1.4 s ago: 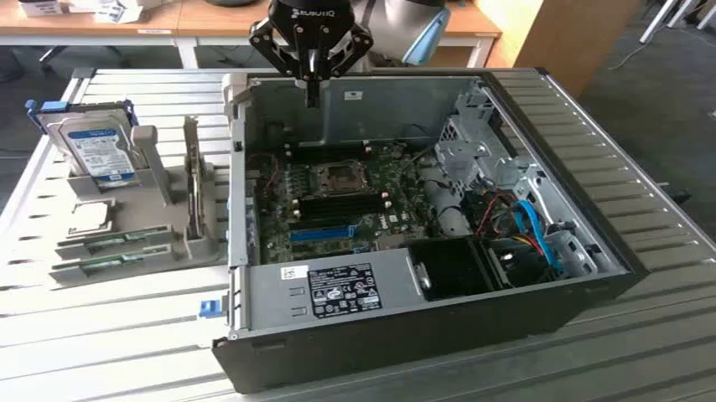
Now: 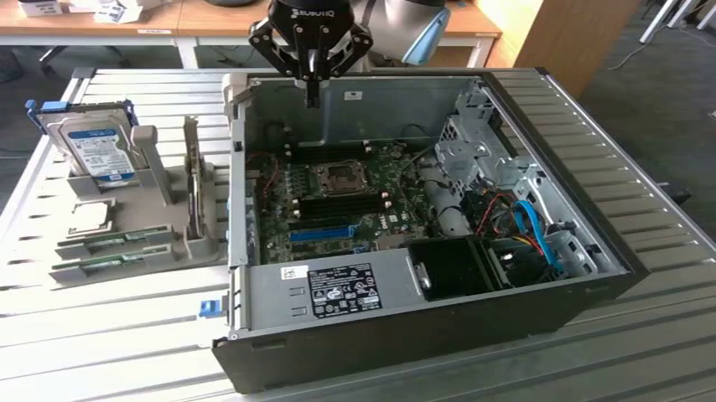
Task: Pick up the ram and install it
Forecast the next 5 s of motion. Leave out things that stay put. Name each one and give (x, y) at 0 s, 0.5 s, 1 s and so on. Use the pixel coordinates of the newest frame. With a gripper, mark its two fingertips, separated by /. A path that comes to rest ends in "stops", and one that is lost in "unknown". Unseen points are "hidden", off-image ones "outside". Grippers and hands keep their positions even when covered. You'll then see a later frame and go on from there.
black two-finger robot gripper: (310, 106)/(317, 106) (303, 106)/(310, 106) (296, 107)/(303, 107) (290, 107)/(296, 107) (282, 107)/(289, 107) (271, 108)/(278, 108) (260, 108)/(267, 108) (249, 109)/(256, 109) (238, 109)/(245, 109) (225, 111)/(232, 111) (211, 112)/(219, 112)

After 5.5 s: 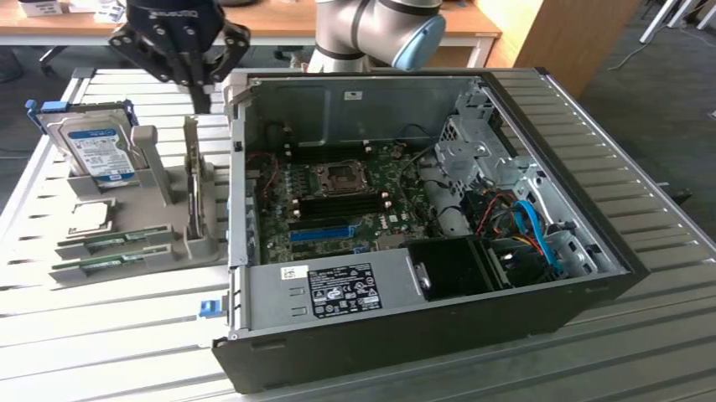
black two-finger robot gripper: (199, 112)/(207, 112) (183, 113)/(191, 113) (167, 114)/(174, 114) (152, 115)/(160, 115) (138, 117)/(146, 117) (120, 119)/(128, 119) (100, 121)/(108, 121) (87, 122)/(95, 122) (78, 124)/(86, 123) (75, 124)/(83, 123) (72, 124)/(80, 123)

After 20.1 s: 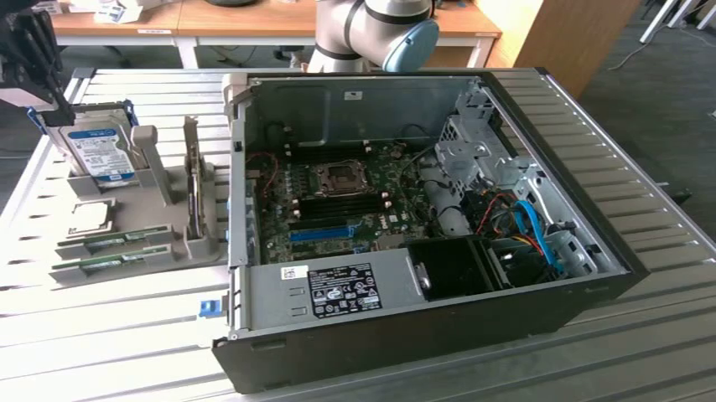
black two-finger robot gripper: (59, 125)/(62, 122) (56, 132)/(59, 128) (56, 134)/(58, 130) (57, 135)/(59, 131) (59, 138)/(61, 133) (62, 144)/(65, 140) (67, 150)/(69, 146) (70, 156)/(73, 152) (74, 162)/(77, 158) (78, 169)/(81, 164) (82, 174)/(84, 170)

